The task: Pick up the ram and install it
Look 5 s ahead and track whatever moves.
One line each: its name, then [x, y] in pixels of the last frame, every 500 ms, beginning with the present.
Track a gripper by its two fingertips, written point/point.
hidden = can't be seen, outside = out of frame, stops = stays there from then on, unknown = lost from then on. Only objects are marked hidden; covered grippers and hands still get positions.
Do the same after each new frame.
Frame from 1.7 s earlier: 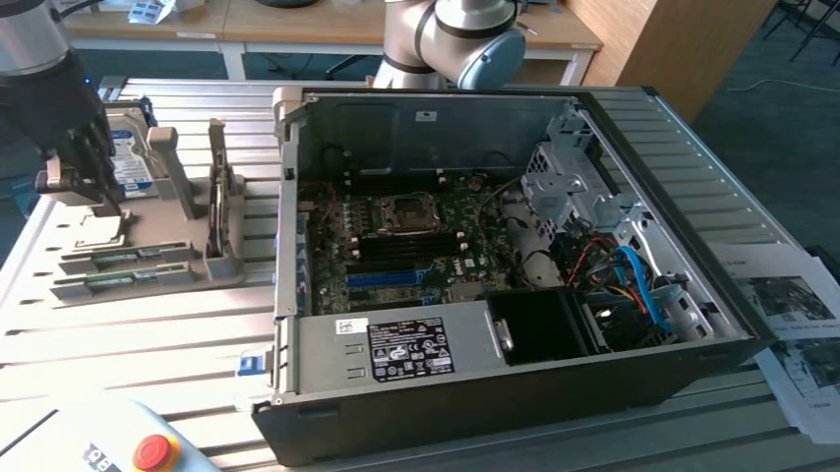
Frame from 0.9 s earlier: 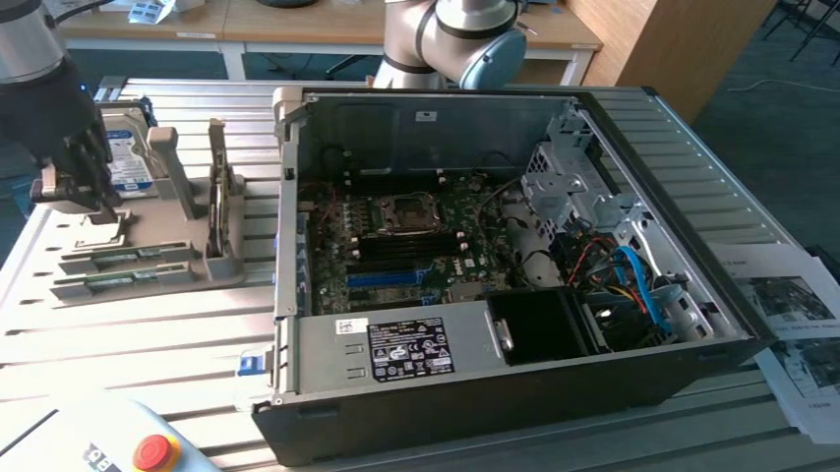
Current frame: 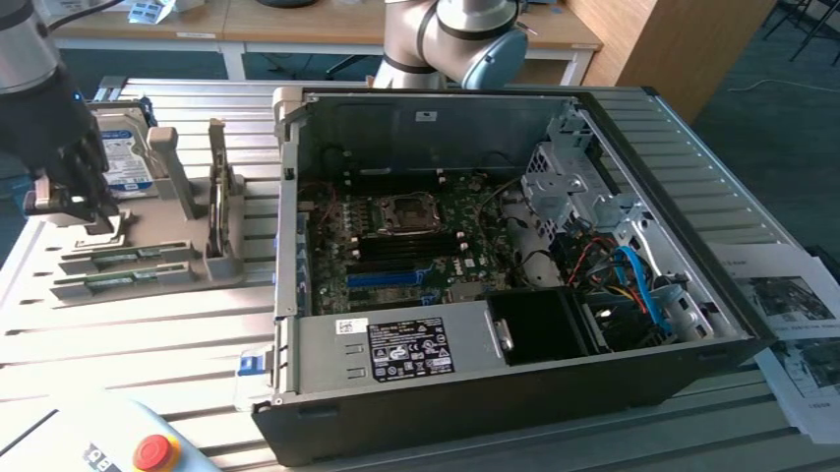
gripper: [109, 218]/[106, 233] [109, 219]/[105, 234] [110, 222]/[107, 237] [112, 227]/[109, 242] [114, 231]/[111, 246] [116, 234]/[113, 249] [116, 235]/[112, 250] [114, 241]/[111, 256] [113, 245]/[109, 260] stops

